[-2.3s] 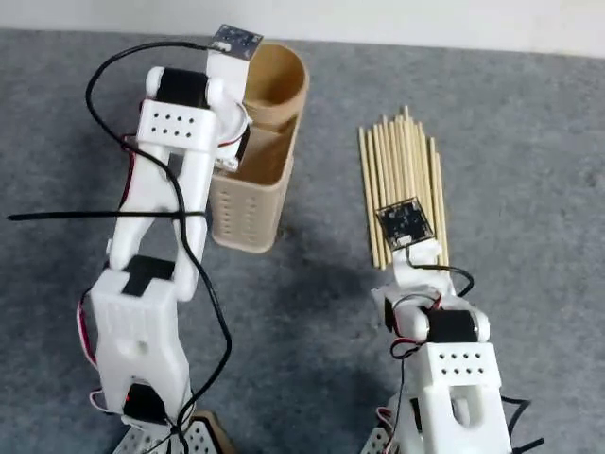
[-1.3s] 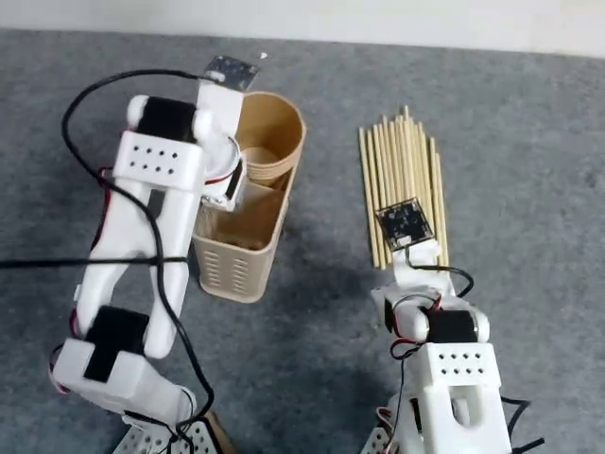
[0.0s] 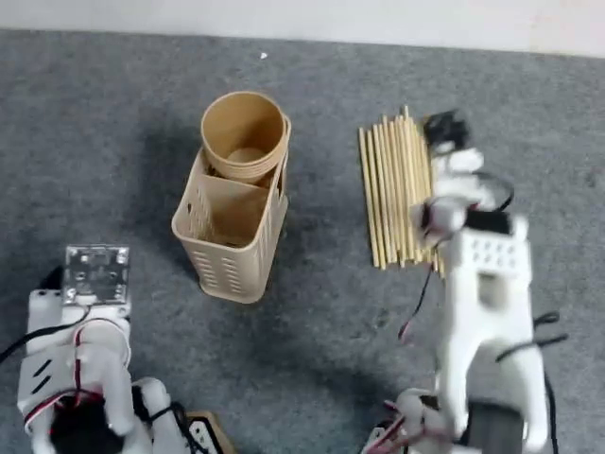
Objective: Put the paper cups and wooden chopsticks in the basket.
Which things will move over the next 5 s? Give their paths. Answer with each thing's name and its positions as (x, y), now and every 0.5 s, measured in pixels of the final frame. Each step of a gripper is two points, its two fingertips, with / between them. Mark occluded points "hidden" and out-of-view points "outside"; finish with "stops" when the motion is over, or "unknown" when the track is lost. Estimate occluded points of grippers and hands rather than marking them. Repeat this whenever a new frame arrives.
wooden chopstick: (437, 207) (439, 205) (447, 191) (439, 136) (313, 96) (251, 88) (234, 92) (220, 112) (217, 170) (218, 199) (217, 199)
wooden chopstick: (443, 220) (443, 220) (452, 205) (443, 150) (318, 112) (257, 102) (239, 106) (228, 133) (238, 177) (237, 225) (217, 240)
left gripper: (60, 269)/(95, 276) (72, 284)/(98, 284) (74, 285)/(99, 285) (74, 285)/(99, 285) (75, 285)/(100, 285) (76, 285)/(100, 285) (80, 284)/(105, 284) stops
right gripper: (431, 210)/(451, 206) (433, 210)/(452, 205) (445, 191)/(455, 189) (436, 142)/(448, 142) (303, 93)/(323, 88) (241, 91)/(261, 84) (223, 91)/(243, 85) (213, 127)/(233, 120) (223, 184)/(242, 172) (334, 203)/(355, 193) (415, 209)/(437, 204)

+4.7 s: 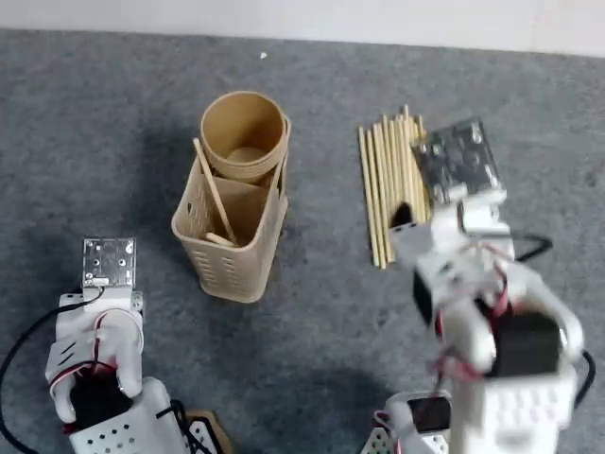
wooden chopstick: (231, 245) (208, 237) (208, 237) (208, 237) (208, 237) (208, 237) (208, 237) (207, 236) (205, 233) (203, 231) (201, 229)
wooden chopstick: (423, 191) (423, 191) (427, 187) (431, 183) (423, 168) (358, 151) (316, 180) stops
wooden chopstick: (425, 188) (425, 188) (429, 181) (434, 173) (429, 148) (378, 83) (278, 79) (190, 102) (199, 140) (208, 178) (214, 201)
wooden chopstick: (430, 200) (430, 200) (434, 190) (438, 180) (433, 152) (385, 83) (285, 79) (196, 102) (206, 138) (215, 174) (220, 196)
wooden chopstick: (421, 193) (421, 193) (427, 185) (433, 177) (434, 150) (395, 82) (295, 82) (204, 101) (198, 127) (191, 154) (187, 169)
left gripper: (83, 283)/(108, 283) (83, 283)/(108, 283) (83, 283)/(108, 283) (83, 283)/(108, 283) (83, 283)/(108, 283) (84, 283)/(109, 283) (85, 284)/(110, 284) (81, 283)/(106, 283) (70, 283)/(98, 282) (59, 282)/(90, 281) (43, 253)/(77, 254)
right gripper: (404, 202)/(425, 197) (423, 214)/(444, 208) (427, 204)/(445, 200) (432, 194)/(446, 191) (427, 174)/(440, 172) (374, 127)/(393, 124) (279, 129)/(302, 123) (209, 158)/(232, 147) (233, 160)/(260, 144) (256, 162)/(288, 141) (310, 175)/(342, 157)

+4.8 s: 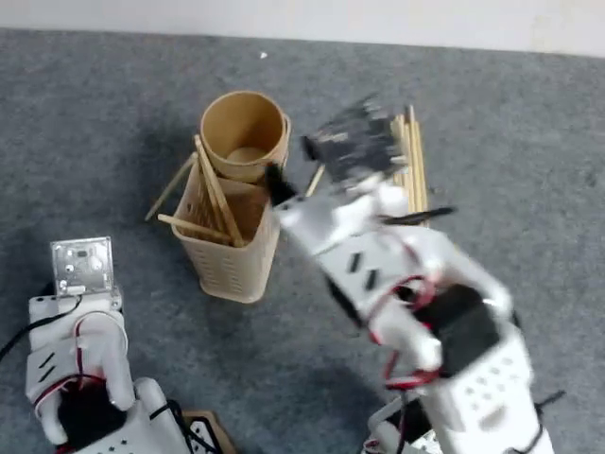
wooden chopstick: (187, 169) (187, 169) (187, 169) (195, 148) (216, 158) (229, 165) (230, 165) (230, 164) (147, 166) (99, 182) (113, 230)
left gripper: (53, 282)/(85, 281) (29, 211)/(65, 215) (47, 210)/(79, 218) (101, 209)/(130, 216) (112, 197)/(143, 201) (120, 183)/(151, 191) (134, 174)/(156, 189) (159, 172)/(168, 184) (113, 175)/(120, 182) (81, 199)/(90, 203) (93, 261)/(101, 265)
right gripper: (270, 164)/(304, 139) (370, 191)/(399, 184) (381, 217)/(407, 214) (377, 226)/(402, 224) stops

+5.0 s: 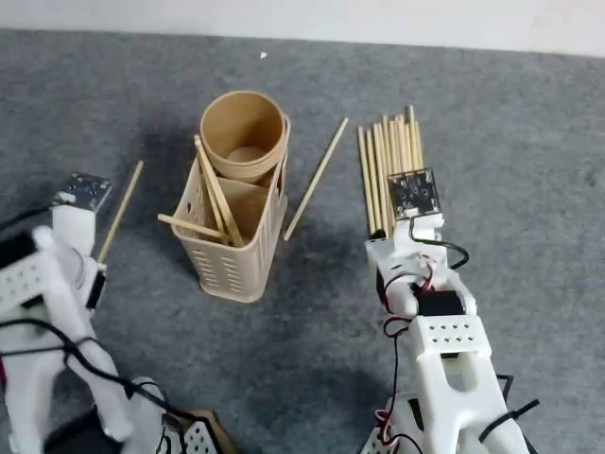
wooden chopstick: (113, 230) (126, 245) (117, 229) (94, 191) (94, 151) (184, 99) (219, 123) (199, 197) stops
left gripper: (93, 261)/(101, 265) (112, 268)/(121, 272) (106, 248)/(116, 250) (84, 208)/(94, 210) (85, 168)/(95, 170) (175, 126)/(185, 131) (206, 151)/(218, 156) (183, 138)/(216, 144) (57, 181)/(103, 198) (57, 254)/(91, 254) (61, 256)/(94, 256)
right gripper: (376, 231)/(401, 228) (376, 231)/(400, 228) (375, 231)/(400, 228) (375, 231)/(400, 228) (375, 231)/(400, 228) (375, 231)/(400, 228) (375, 231)/(400, 228) (375, 231)/(400, 228) (423, 218)/(448, 218) (430, 203)/(452, 201) (423, 203)/(440, 201)

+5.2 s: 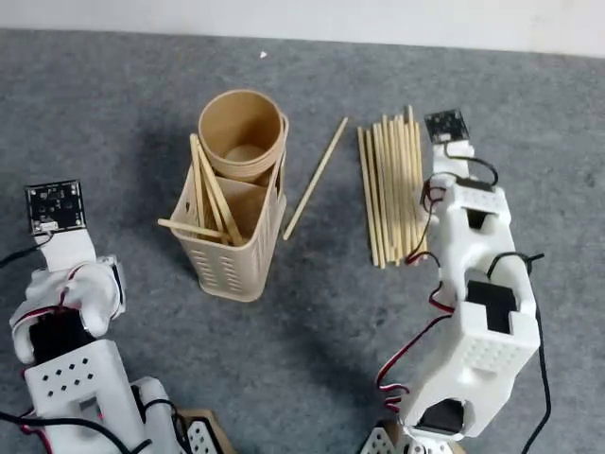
wooden chopstick: (415, 178) (414, 178) (414, 179) (413, 180) (413, 180) (413, 180) (413, 180) (413, 180) (417, 177) (433, 133) (360, 79)
wooden chopstick: (422, 189) (429, 167) (435, 145) (442, 123) (360, 151) (278, 180) (213, 202) stops
wooden chopstick: (418, 188) (418, 188) (418, 188) (418, 188) (418, 188) (418, 188) (418, 188) (418, 188) (421, 188) (438, 145) (365, 89)
right gripper: (421, 202)/(436, 201) (426, 183)/(440, 182) (431, 163)/(444, 163) (436, 144)/(448, 144) (400, 143)/(418, 140) (365, 143)/(389, 136) (346, 151)/(373, 142) (393, 193)/(415, 187) (417, 207)/(431, 204) (431, 173)/(443, 172) (352, 130)/(370, 126)

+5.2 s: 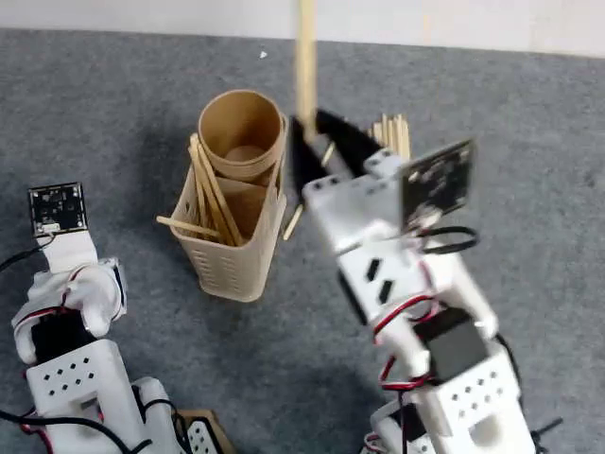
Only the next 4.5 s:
wooden chopstick: (305, 61) (187, 95) (199, 109) (107, 266) (107, 266) (107, 266) hidden (44, 214) (40, 257) (34, 311)
wooden chopstick: (310, 71) (194, 106) (207, 126) (45, 284) (49, 319) (49, 319) (39, 313) (36, 311) (34, 316) (31, 322)
left gripper: (64, 259)/(96, 259) (64, 259)/(96, 259) (64, 259)/(96, 259) (64, 259)/(96, 259) (43, 252)/(78, 250) (64, 235)/(96, 232) (82, 220)/(97, 220) (56, 180)/(67, 182) (45, 223)/(57, 228) (40, 288)/(55, 297)
right gripper: (294, 116)/(317, 110) (201, 186)/(219, 174) (218, 170)/(235, 159) (230, 172)/(240, 167) (352, 178)/(365, 175) (373, 247)/(386, 244) (375, 274)/(388, 270) stops

